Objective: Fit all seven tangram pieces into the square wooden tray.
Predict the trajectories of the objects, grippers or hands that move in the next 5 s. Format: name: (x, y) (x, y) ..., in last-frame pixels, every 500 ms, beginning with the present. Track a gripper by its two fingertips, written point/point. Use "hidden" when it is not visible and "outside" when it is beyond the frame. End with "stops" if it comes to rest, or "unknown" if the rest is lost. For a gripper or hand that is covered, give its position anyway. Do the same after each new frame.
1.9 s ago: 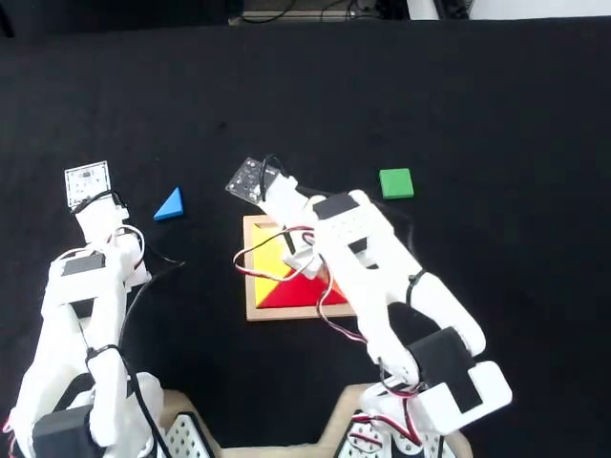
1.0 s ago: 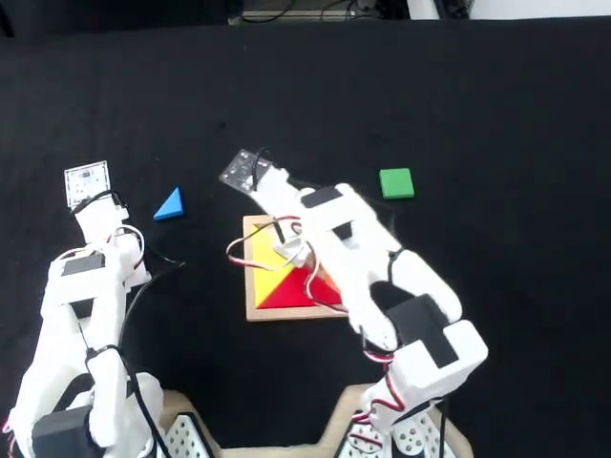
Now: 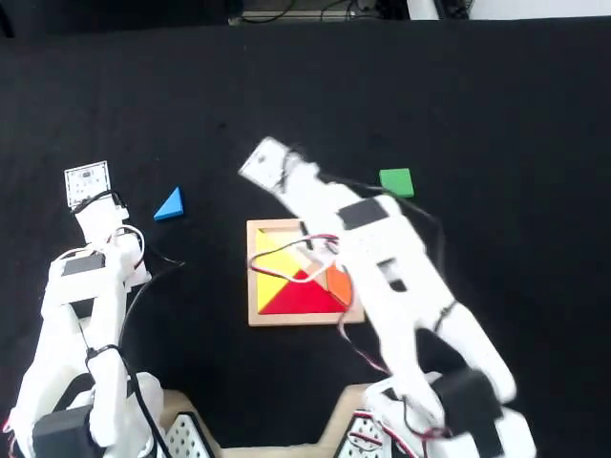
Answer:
green square piece: (396, 183) (396, 183) (396, 183) (396, 182) (396, 177) (392, 180) (393, 180) (391, 179) (390, 179) (387, 179) (394, 156)
right gripper: (330, 258)/(340, 250) (405, 208)/(423, 204) (396, 188)/(423, 184) (393, 179)/(424, 176) (389, 171)/(422, 169) (384, 176)/(418, 174) (386, 174)/(418, 172) (375, 179)/(410, 175) (372, 183)/(407, 177) (373, 179)/(404, 174) (379, 158)/(410, 152)

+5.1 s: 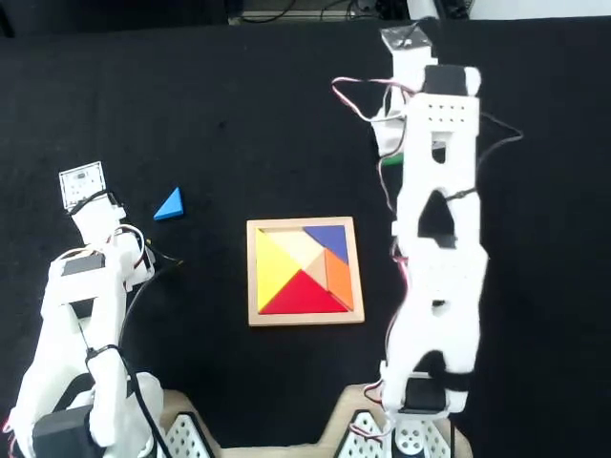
green square piece: (395, 151) (334, 187) hidden hidden hidden hidden hidden (306, 249) stops
right gripper: (381, 153)/(411, 147) (323, 216)/(345, 193) (303, 268)/(325, 247) (302, 264)/(324, 243) (302, 265)/(324, 244) (311, 262)/(332, 242) (320, 258)/(341, 239) (328, 256)/(347, 239) (325, 264)/(339, 250) (317, 260)/(329, 249) (302, 246)/(313, 237)

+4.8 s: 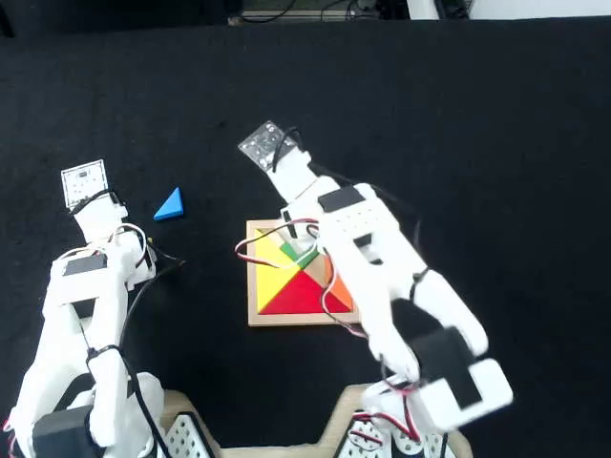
small blue triangle piece: (172, 206) (172, 206) (172, 206) (172, 206) (172, 206) hidden (172, 206) (172, 206) (172, 206) (172, 206) (151, 210)
left gripper: (121, 276)/(135, 271) (121, 276)/(135, 271) (120, 273)/(137, 268) (112, 258)/(147, 251) (105, 243)/(157, 234) (134, 218)/(180, 228) (149, 201)/(187, 224) (153, 200)/(189, 224) (154, 200)/(190, 223) (156, 201)/(192, 219) (159, 201)/(190, 217)
right gripper: (312, 244)/(324, 235) (292, 249)/(302, 240) (298, 249)/(309, 241) (322, 237)/(334, 229) (346, 225)/(359, 218) (395, 216)/(406, 214) (403, 215)/(415, 215) stops

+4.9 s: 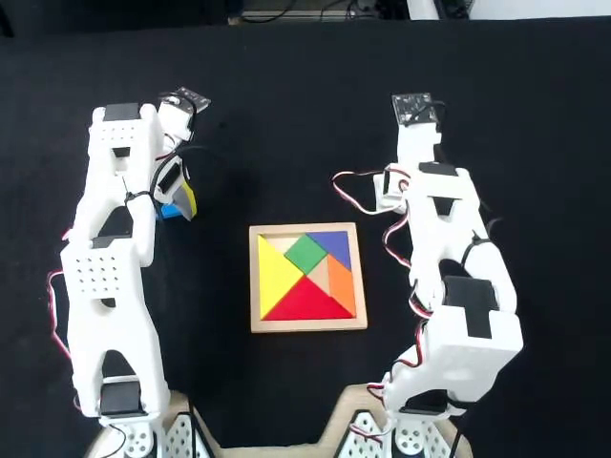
small blue triangle piece: (172, 206) (66, 224) (45, 227) (45, 227) (54, 229) (66, 231) hidden hidden hidden hidden hidden
left gripper: (156, 201)/(192, 219) (171, 199)/(185, 207) (97, 156)/(125, 159) outside outside (52, 218)/(63, 218) (108, 218)/(118, 220) (116, 225)/(130, 222) (69, 235)/(88, 220) (67, 238)/(87, 221) (65, 242)/(87, 222)

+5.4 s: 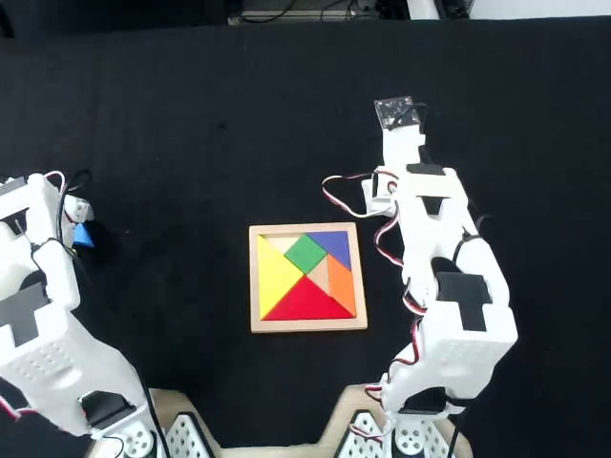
small blue triangle piece: (79, 237) (79, 238) (79, 239) (78, 241) (78, 244) (109, 212) (211, 232) (266, 275) (271, 293) stops
left gripper: (63, 244)/(87, 223) (63, 245)/(85, 225) (63, 245)/(83, 227) (63, 245)/(81, 229) (65, 245)/(82, 232) (97, 210)/(118, 202) (202, 222)/(226, 230) (258, 266)/(283, 273) (236, 266)/(272, 272) (123, 221)/(171, 219) (80, 287)/(111, 270)
right gripper: (394, 219)/(406, 217) (394, 219)/(406, 217) (394, 219)/(406, 217) (394, 219)/(406, 217) (394, 219)/(406, 217) (404, 216)/(416, 215) (444, 207)/(456, 209) (446, 207)/(457, 209) (443, 207)/(455, 208) (416, 217)/(430, 211) (345, 263)/(365, 235)

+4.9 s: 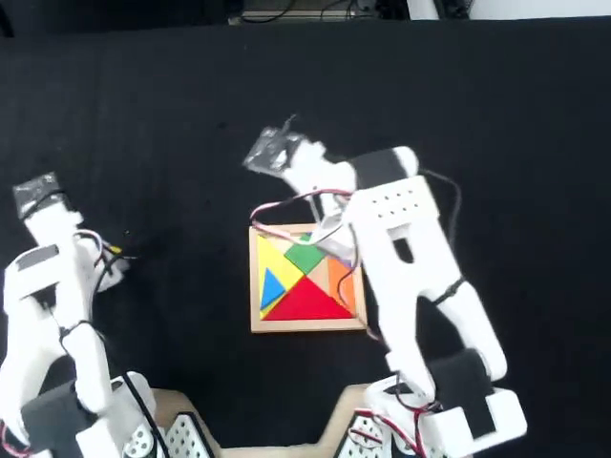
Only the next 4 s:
small blue triangle piece: (271, 289) hidden hidden hidden hidden hidden hidden (281, 237) (281, 240)
left gripper: (81, 286)/(113, 269) (75, 291)/(103, 274) (69, 295)/(94, 279) (63, 300)/(84, 284) stops
right gripper: (349, 260)/(370, 232) (326, 275)/(344, 247) (302, 290)/(317, 262) (279, 305)/(290, 277) (285, 290)/(297, 264) (291, 275)/(303, 252) (290, 256)/(304, 235) (291, 233)/(307, 216) (297, 236)/(312, 220)

